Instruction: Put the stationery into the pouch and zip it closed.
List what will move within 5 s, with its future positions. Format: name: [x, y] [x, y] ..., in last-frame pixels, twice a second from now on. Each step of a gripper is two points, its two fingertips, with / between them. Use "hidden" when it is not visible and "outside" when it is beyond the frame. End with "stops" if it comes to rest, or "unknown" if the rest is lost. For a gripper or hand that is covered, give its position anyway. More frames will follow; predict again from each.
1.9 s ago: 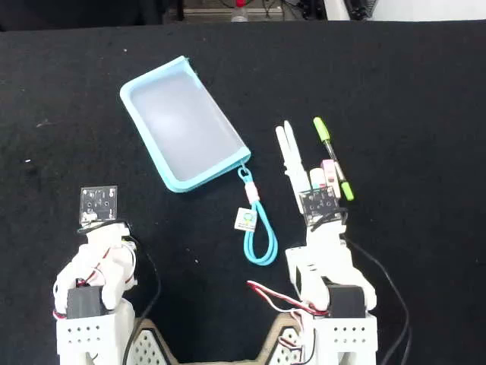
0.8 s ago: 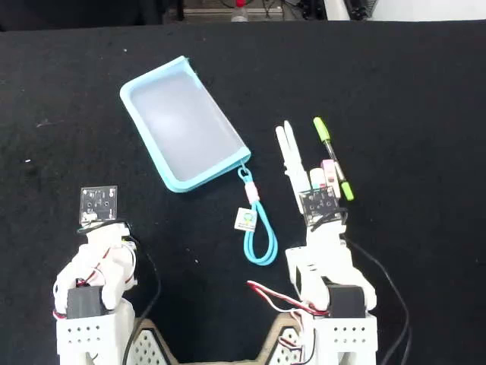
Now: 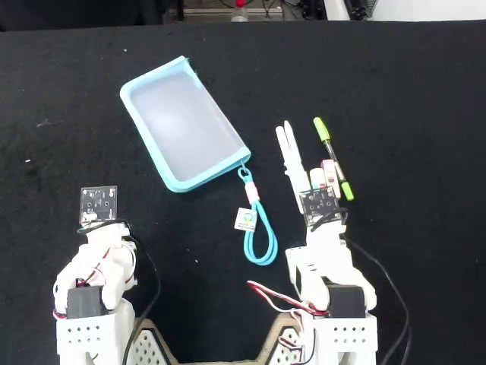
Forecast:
left gripper: [116, 239]/[111, 239] [116, 239]/[111, 239] [98, 207]/[93, 208] [92, 191]/[86, 192] [93, 188]/[88, 189] [100, 196]/[94, 197] [105, 203]/[99, 204] [118, 203]/[111, 203] [124, 208]/[118, 209] [124, 213]/[117, 213] [123, 217]/[116, 218]

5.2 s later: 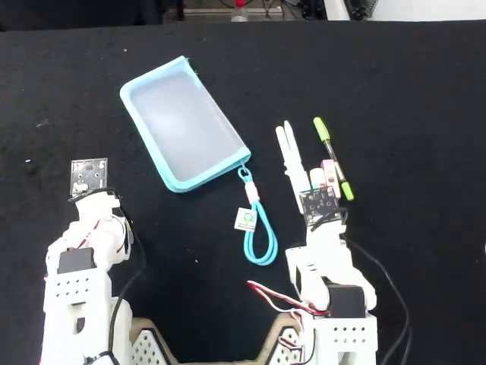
translucent blue zipper pouch: [184, 125] [184, 125] [184, 125] [184, 125] [184, 125] [184, 125] [184, 125] [184, 125] [184, 125] [187, 128] [202, 144]
left gripper: [123, 221]/[116, 221] [124, 216]/[117, 217] [125, 211]/[118, 213] stops
right gripper: [311, 243]/[317, 241] [312, 235]/[318, 234] [312, 228]/[318, 226] [309, 210]/[316, 208] [314, 186]/[323, 185] [323, 182]/[339, 177] [293, 181]/[314, 171] [251, 184]/[274, 172] [249, 198]/[268, 188] [258, 208]/[267, 202] [276, 224]/[283, 220]

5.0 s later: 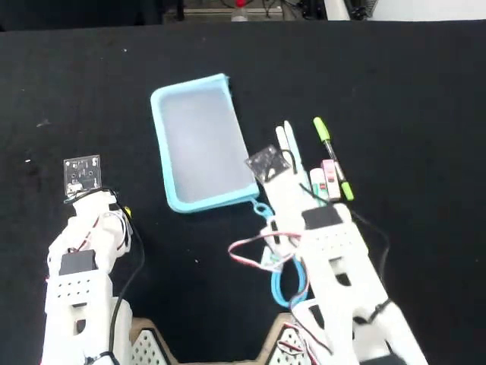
translucent blue zipper pouch: [202, 144] [204, 147] [204, 147] [205, 147] [206, 147] [207, 148] [207, 148] [199, 133] [191, 125] [183, 126] [177, 131]
left gripper: [127, 208]/[120, 211] [127, 208]/[120, 211] [127, 208]/[120, 211] [127, 208]/[120, 211] [127, 208]/[120, 211] [127, 208]/[120, 211] [127, 208]/[120, 211] [140, 173]/[131, 175] [160, 154]/[149, 160] [162, 169]/[150, 170] [161, 179]/[149, 180]
right gripper: [276, 224]/[283, 220] [270, 223]/[292, 212] [261, 223]/[283, 209] [265, 224]/[280, 214] [271, 219]/[279, 214] [271, 210]/[278, 206] [270, 200]/[277, 195] [251, 167]/[257, 162] [225, 143]/[231, 138] [189, 144]/[195, 140] [169, 148]/[175, 143]

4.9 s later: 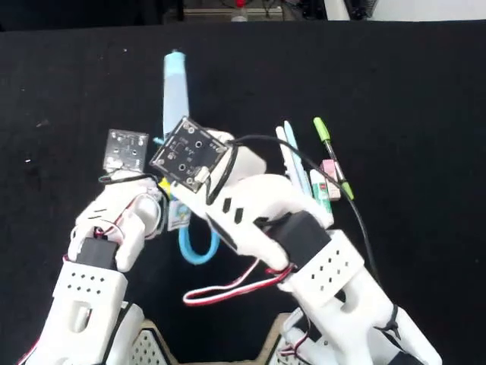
translucent blue zipper pouch: [176, 128] [182, 142] [213, 157] [250, 232] [252, 234] [252, 234] [245, 231] [214, 217] [202, 207] [201, 206] [199, 201]
left gripper: [165, 179]/[152, 180] [147, 176]/[135, 181] [147, 181]/[136, 186] [153, 188]/[141, 191] [143, 186]/[131, 190] [142, 186]/[131, 190] [148, 189]/[136, 192] [170, 201]/[157, 200] [158, 197]/[146, 198] [133, 193]/[122, 197] [91, 189]/[81, 195]
right gripper: [169, 148]/[175, 142] [169, 151]/[175, 146] [163, 141]/[170, 133] [199, 155]/[207, 148] [267, 196]/[280, 189] [285, 210]/[298, 202] [292, 221]/[304, 213] [258, 219]/[269, 210] [241, 217]/[253, 207] [238, 261]/[251, 247] [233, 271]/[244, 259]

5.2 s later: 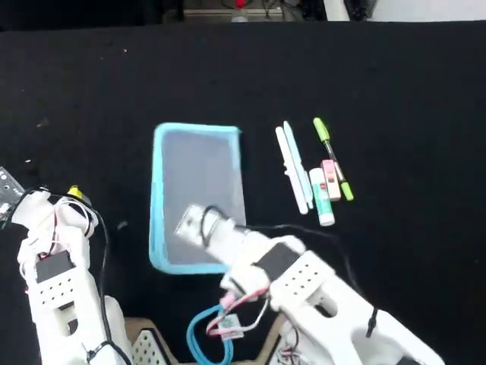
translucent blue zipper pouch: [197, 198] [194, 179] [194, 179] [194, 179] [195, 180] [200, 172] stops
right gripper: [232, 275]/[241, 264] [239, 242]/[248, 233] [225, 260]/[242, 243] [236, 253]/[248, 243] [239, 255]/[247, 248] [266, 231]/[276, 224] [255, 239]/[272, 230] [252, 237]/[270, 230] [249, 236]/[269, 230] [251, 236]/[271, 230] [271, 242]/[286, 233]

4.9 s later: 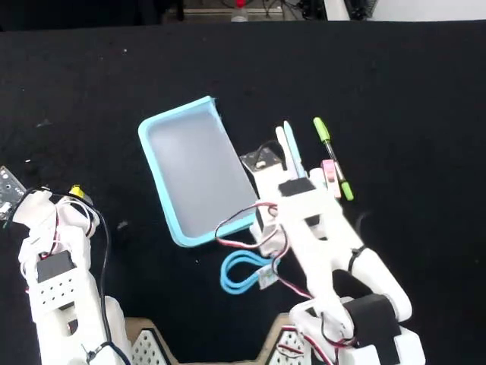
translucent blue zipper pouch: [200, 172] [200, 172] [200, 172] [200, 173] [210, 187] [203, 184] [195, 179] [195, 179] [195, 179] [183, 171] [170, 162]
left gripper: [76, 186]/[66, 193] [76, 186]/[66, 193] [76, 186]/[66, 193] [76, 186]/[66, 193] [76, 186]/[66, 193] [76, 186]/[66, 193] [76, 186]/[66, 193] [76, 186]/[66, 193] [76, 186]/[66, 193] [96, 184]/[86, 190] [117, 182]/[107, 187]
right gripper: [270, 242]/[285, 233] [278, 241]/[289, 233] [273, 241]/[283, 233] [288, 221]/[295, 216] [295, 247]/[302, 241] [279, 237]/[286, 232] [254, 230]/[262, 223] [258, 232]/[273, 219] [270, 241]/[279, 234] [243, 221]/[250, 215] [215, 202]/[220, 195]

